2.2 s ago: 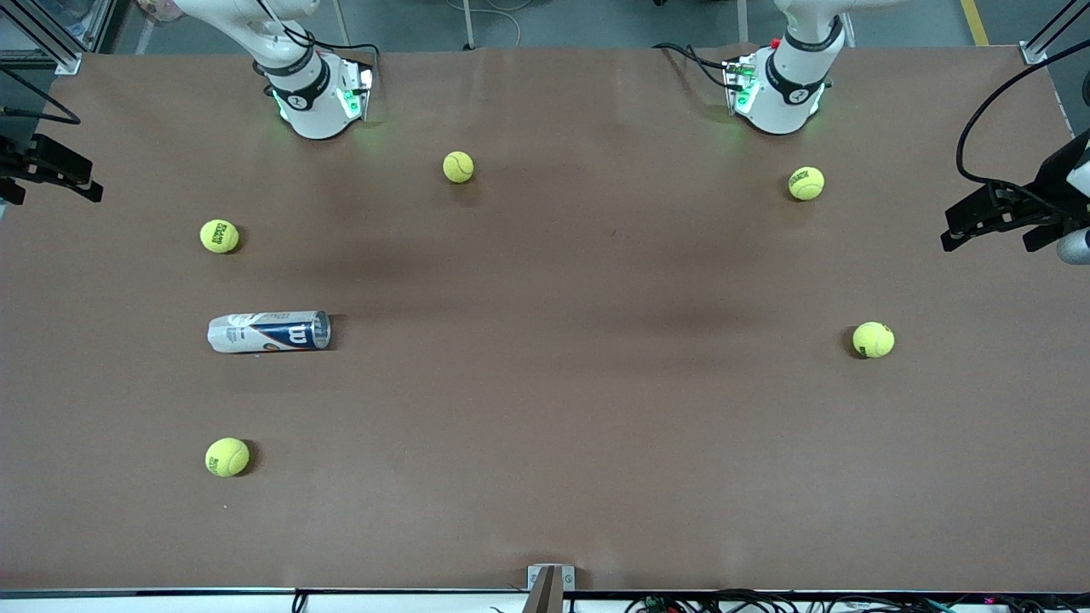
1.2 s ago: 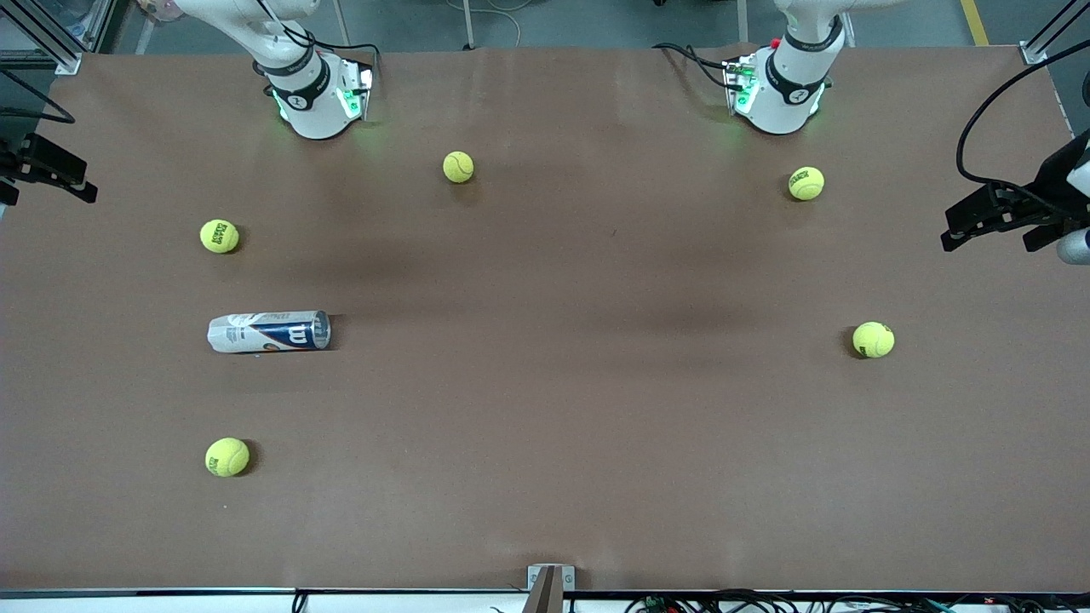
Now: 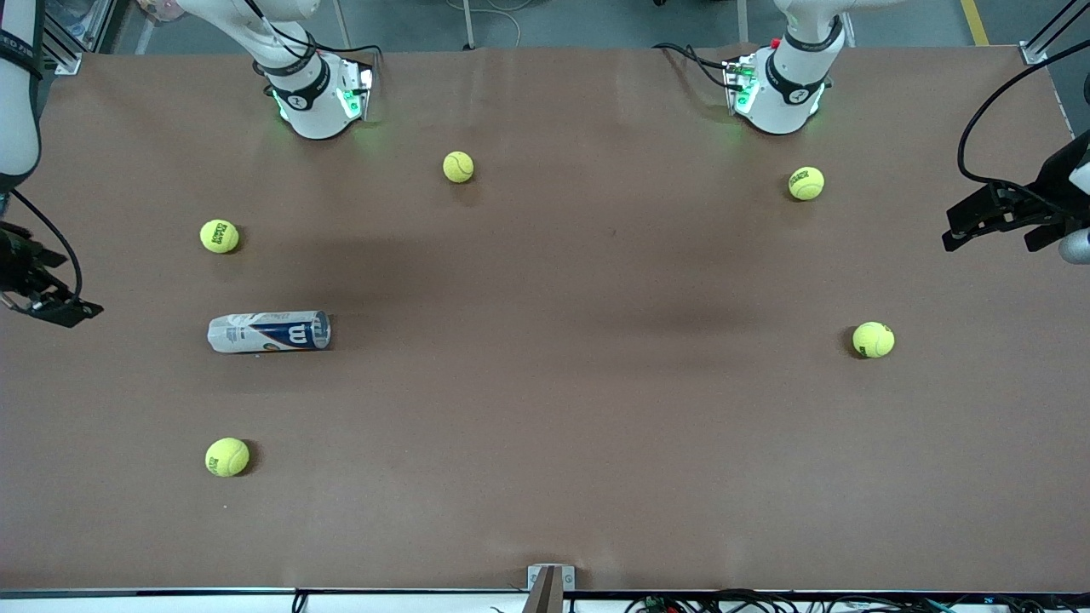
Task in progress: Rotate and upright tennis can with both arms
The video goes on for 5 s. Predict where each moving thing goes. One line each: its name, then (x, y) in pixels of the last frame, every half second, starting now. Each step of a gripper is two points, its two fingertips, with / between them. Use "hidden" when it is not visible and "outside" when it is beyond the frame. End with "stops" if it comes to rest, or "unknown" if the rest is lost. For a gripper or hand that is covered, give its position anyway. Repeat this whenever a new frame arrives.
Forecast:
white and blue tennis ball can: (269, 332) (269, 332) (270, 331) (271, 329) (273, 325) (274, 318) (289, 305) (383, 297) (470, 296) (556, 295) (598, 297)
robot's right gripper: (58, 264)/(93, 309) (149, 272)/(155, 326) (236, 304)/(232, 352) (260, 306)/(255, 350) (265, 301)/(262, 344) (264, 304)/(264, 332) (278, 289)/(280, 319) (375, 282)/(375, 315) (483, 285)/(482, 318) (574, 284)/(575, 313) (591, 289)/(594, 316)

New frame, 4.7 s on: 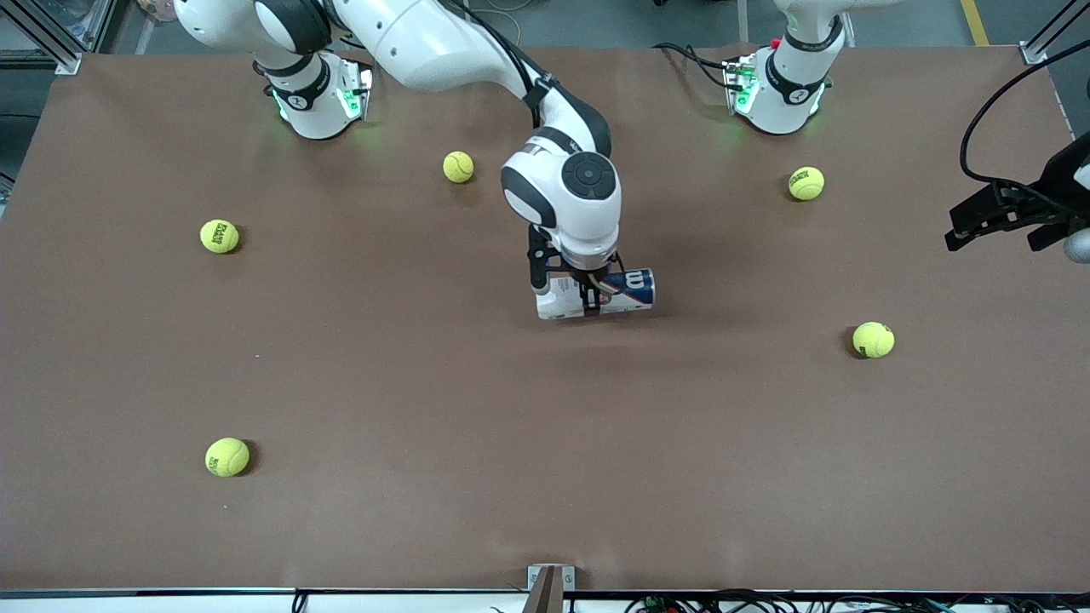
robot's left gripper: (952, 244)/(1029, 244) (952, 244)/(1028, 244) (952, 244)/(1028, 244) (952, 244)/(1028, 243) (952, 244)/(1028, 243) (952, 244)/(1028, 243) (952, 244)/(1028, 243) (933, 237)/(1004, 228) (862, 257)/(924, 250) (776, 276)/(826, 273) (721, 275)/(750, 270)
robot's right gripper: (585, 283)/(588, 310) (593, 289)/(597, 319) (596, 284)/(602, 323) (599, 275)/(604, 317) (533, 291)/(547, 339) (363, 328)/(399, 370) (161, 341)/(214, 359) (84, 335)/(142, 340) (47, 325)/(115, 328) (44, 299)/(113, 301) (31, 253)/(103, 255)

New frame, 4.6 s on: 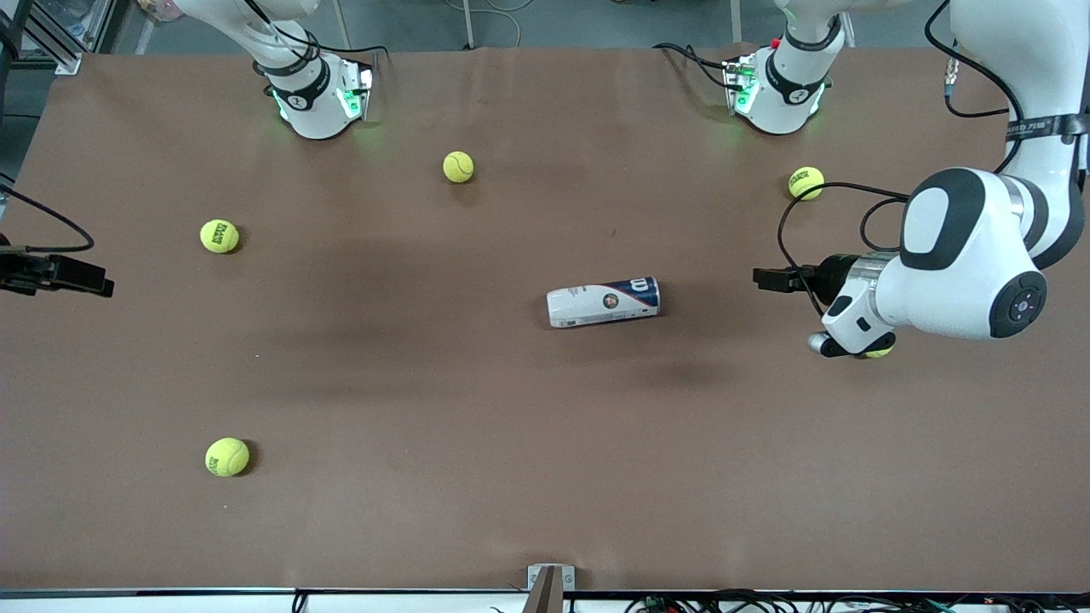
white and blue tennis ball can: (603, 303) (603, 303) (603, 303) (603, 303) (608, 307) (613, 312) (626, 310) (688, 292) (697, 279) (646, 278) (614, 278)
robot's left gripper: (761, 275)/(808, 271) (711, 277)/(737, 272) (686, 285)/(695, 282) (644, 298)/(651, 297) (629, 306)/(633, 306) (631, 325)/(631, 325) (648, 321)/(649, 321) (697, 304)/(698, 304) (692, 285)/(693, 284) (621, 279)/(623, 279) (598, 288)/(600, 287)
robot's right gripper: (38, 290)/(109, 292) (31, 247)/(102, 248) (40, 210)/(111, 211) (35, 194)/(107, 194) (33, 201)/(105, 200) stops

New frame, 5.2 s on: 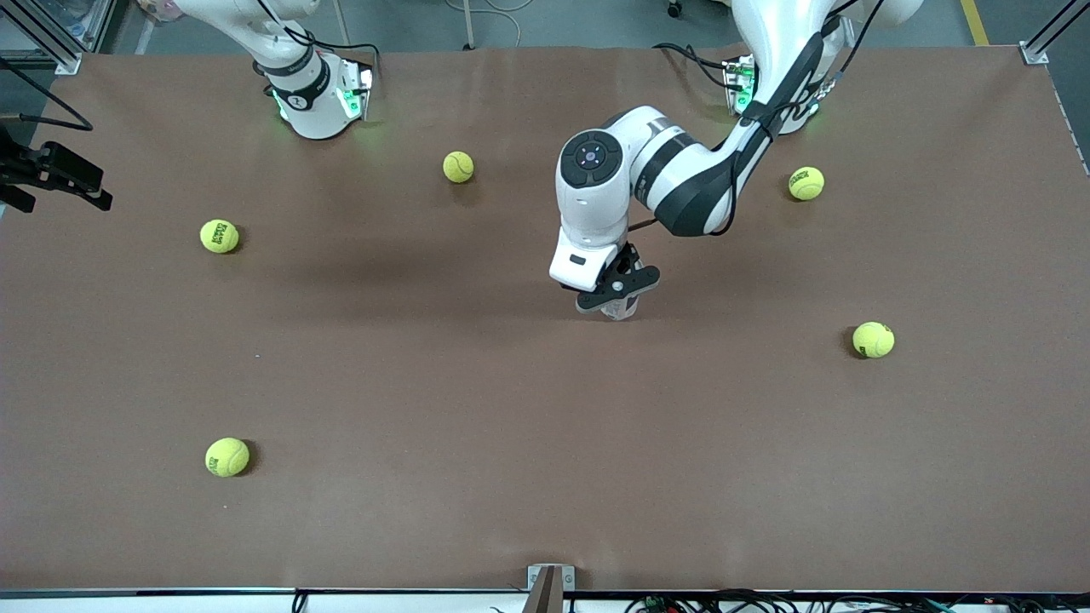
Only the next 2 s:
robot's left gripper: (595, 290)/(602, 287) (579, 300)/(621, 283) (632, 316)/(688, 295) (783, 336)/(847, 316) (929, 294)/(1005, 290)

